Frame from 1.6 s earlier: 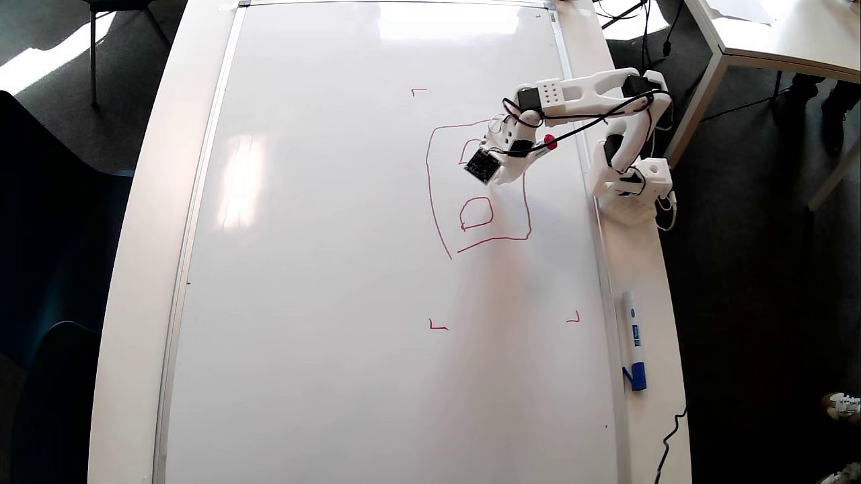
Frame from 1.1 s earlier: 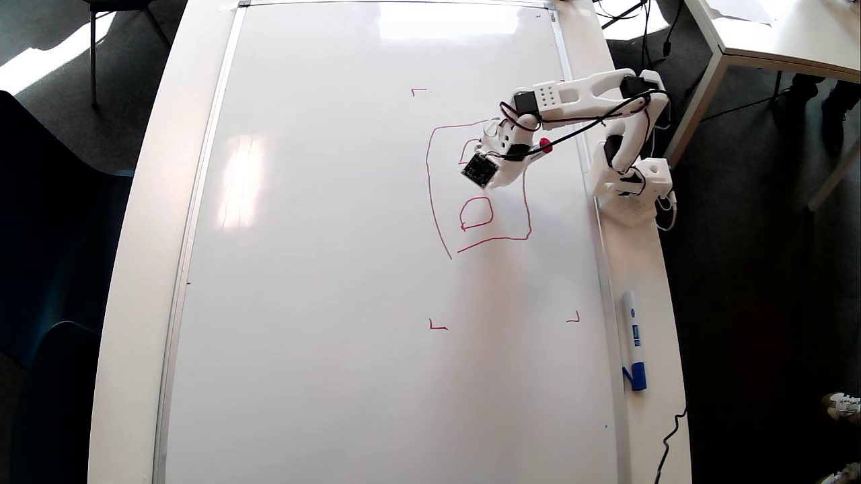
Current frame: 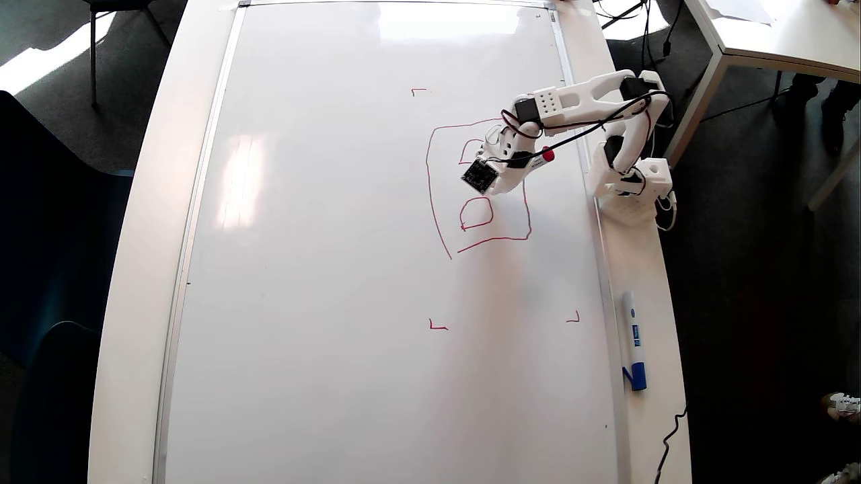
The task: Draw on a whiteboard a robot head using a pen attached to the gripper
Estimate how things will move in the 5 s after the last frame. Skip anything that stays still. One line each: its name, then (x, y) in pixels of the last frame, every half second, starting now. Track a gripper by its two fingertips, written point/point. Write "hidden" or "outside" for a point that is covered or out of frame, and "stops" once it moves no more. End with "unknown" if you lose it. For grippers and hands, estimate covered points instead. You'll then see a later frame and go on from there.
red whiteboard marker: (518, 171) (528, 166) (535, 162) (532, 158) (523, 158) (518, 163) (506, 163) (494, 162) (480, 167) (471, 174) (466, 178)
gripper: (488, 195)/(488, 195) (503, 190)/(503, 190) (509, 182)/(509, 182) (500, 180)/(500, 180) (484, 177)/(484, 177) (482, 186)/(482, 186) (473, 176)/(473, 175) (454, 176)/(454, 175) (429, 183)/(429, 183) (429, 189)/(429, 189) (429, 196)/(429, 196)

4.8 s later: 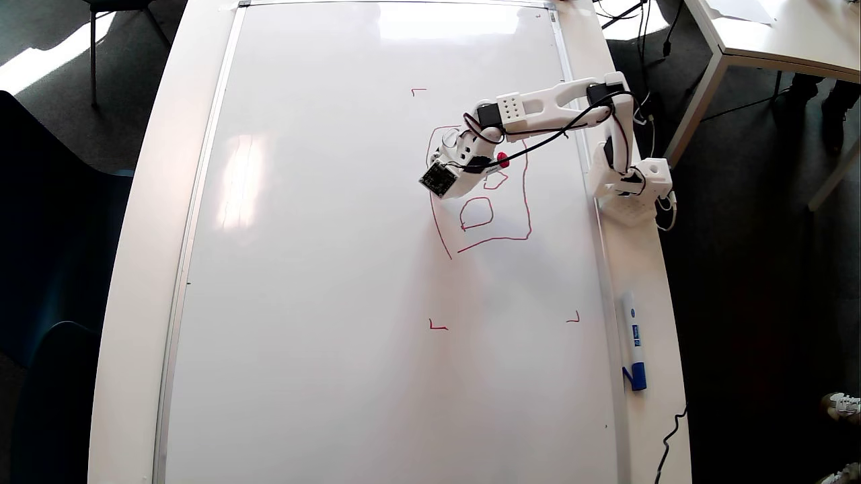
red whiteboard marker: (470, 176) (461, 181) (452, 186) (444, 191) (435, 191) (438, 179) (444, 171) (447, 181) (451, 171) (476, 154) (513, 148)
gripper: (431, 196)/(431, 195) (412, 200)/(412, 200) (404, 201)/(404, 201) (406, 212)/(406, 212) (394, 213)/(394, 213) (391, 185)/(391, 185) (410, 187)/(410, 187) (413, 205)/(413, 205) (403, 185)/(403, 185) (428, 178)/(428, 178) (489, 170)/(489, 170)

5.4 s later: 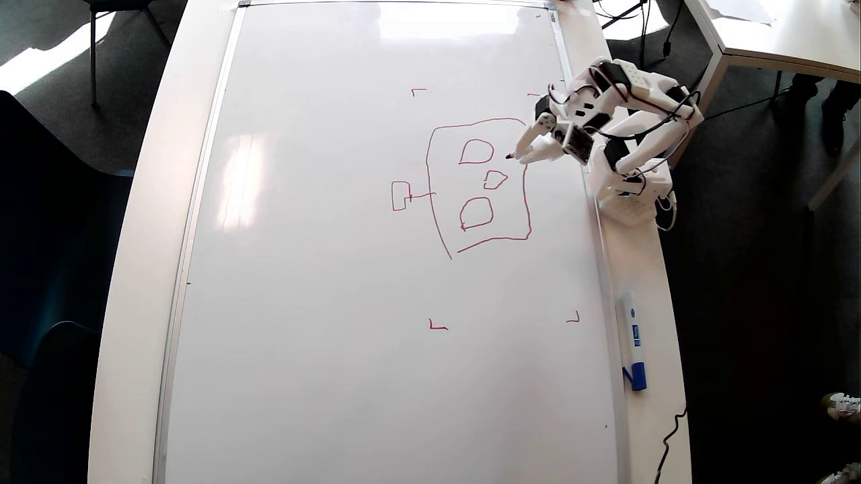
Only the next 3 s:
red whiteboard marker: (543, 145) (537, 109) (565, 95) (618, 75) (661, 59) stops
gripper: (510, 161)/(510, 160) (507, 124)/(507, 124) (546, 87)/(546, 86) (638, 48)/(638, 48) (696, 49)/(696, 49) stops

